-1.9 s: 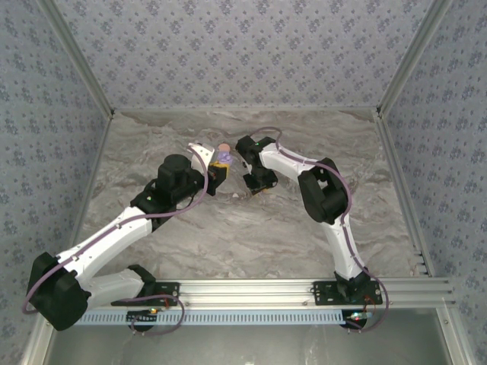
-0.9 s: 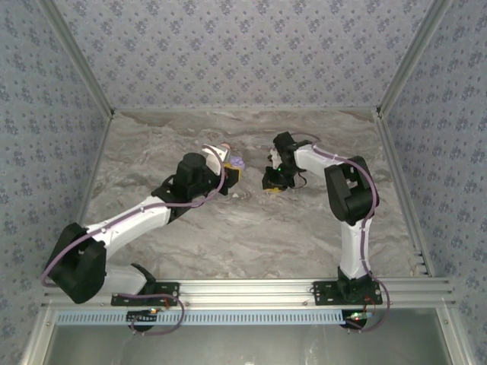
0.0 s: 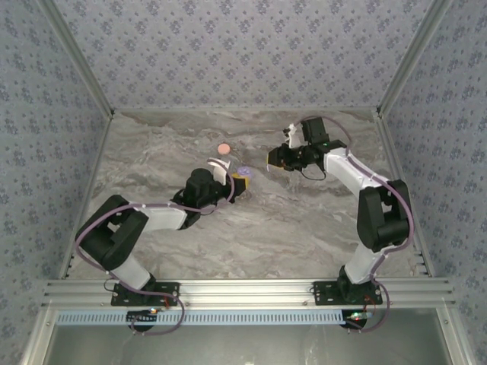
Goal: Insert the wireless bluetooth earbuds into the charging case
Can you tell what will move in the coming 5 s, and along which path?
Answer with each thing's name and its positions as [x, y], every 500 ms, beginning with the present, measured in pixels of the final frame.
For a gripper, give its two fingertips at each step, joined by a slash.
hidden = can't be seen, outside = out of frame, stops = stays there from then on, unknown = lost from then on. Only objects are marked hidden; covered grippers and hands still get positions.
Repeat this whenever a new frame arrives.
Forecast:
purple charging case: [244, 173] [249, 171] [251, 170] stops
purple earbud: [268, 167] [260, 163] [258, 163] [256, 163] stops
robot's left gripper: [244, 178]/[247, 179] [249, 176]/[251, 177] stops
robot's right gripper: [267, 161]/[270, 163] [259, 158]/[262, 159] [252, 154]/[255, 155] [251, 156]/[254, 157] [252, 156]/[255, 157] [252, 157]/[255, 157] [251, 160]/[254, 160] [251, 161]/[256, 161] [250, 162]/[258, 161] [250, 161]/[259, 159] [256, 161]/[259, 160]

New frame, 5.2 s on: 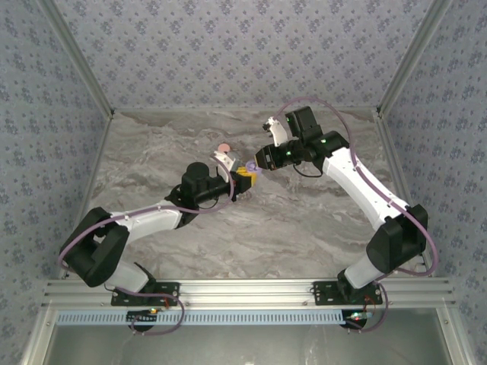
purple charging case: [253, 168] [253, 168] [254, 168] [257, 166] [260, 166] [261, 166] [262, 166] [262, 165] [260, 165] [252, 160] [246, 155]
purple earbud: [253, 165] [253, 165] [253, 165] [257, 163] [260, 162] [261, 162] [262, 162] [263, 162] hidden hidden hidden
robot's left gripper: [253, 173]/[255, 175] [253, 174]/[255, 175] [253, 175]/[255, 177] [257, 171]/[258, 173] [259, 170]/[261, 173] [260, 171]/[262, 173] [261, 171]/[262, 173] [262, 170]/[263, 172] [259, 171]/[261, 173] [251, 162]/[253, 163] [239, 161]/[242, 161]
robot's right gripper: [256, 161]/[259, 161] [253, 165]/[256, 164] [258, 159]/[262, 159] [271, 156]/[274, 156] [267, 160]/[269, 160] [262, 163]/[264, 163] [261, 162]/[263, 162] [263, 159]/[265, 159] [264, 159]/[266, 159] [276, 159]/[280, 159] [280, 163]/[284, 163]

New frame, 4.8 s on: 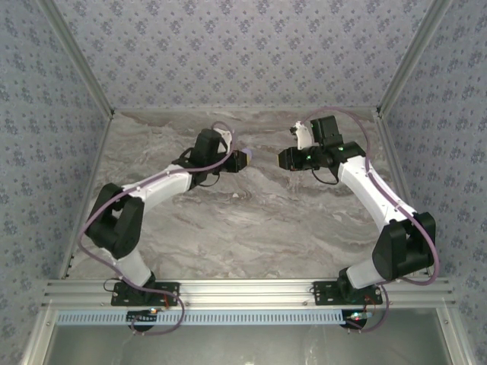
purple charging case: [246, 155] hidden hidden hidden [232, 167] stops
robot's left gripper: [244, 159]/[246, 159] [238, 164]/[241, 164] [233, 168]/[235, 167] [229, 171]/[236, 169] [217, 168]/[230, 166] [192, 160]/[211, 160] [160, 161]/[185, 162] [148, 168]/[175, 169] [146, 162]/[172, 162] [143, 170]/[169, 170] [144, 179]/[169, 179]
robot's right gripper: [279, 161]/[283, 161] [280, 165]/[285, 165] [281, 165]/[285, 165] [283, 166]/[288, 166] [293, 165]/[301, 166] [319, 168]/[332, 168] [339, 172]/[356, 175] [339, 173]/[356, 176] [334, 170]/[350, 173] [329, 171]/[346, 172] [323, 174]/[346, 175]

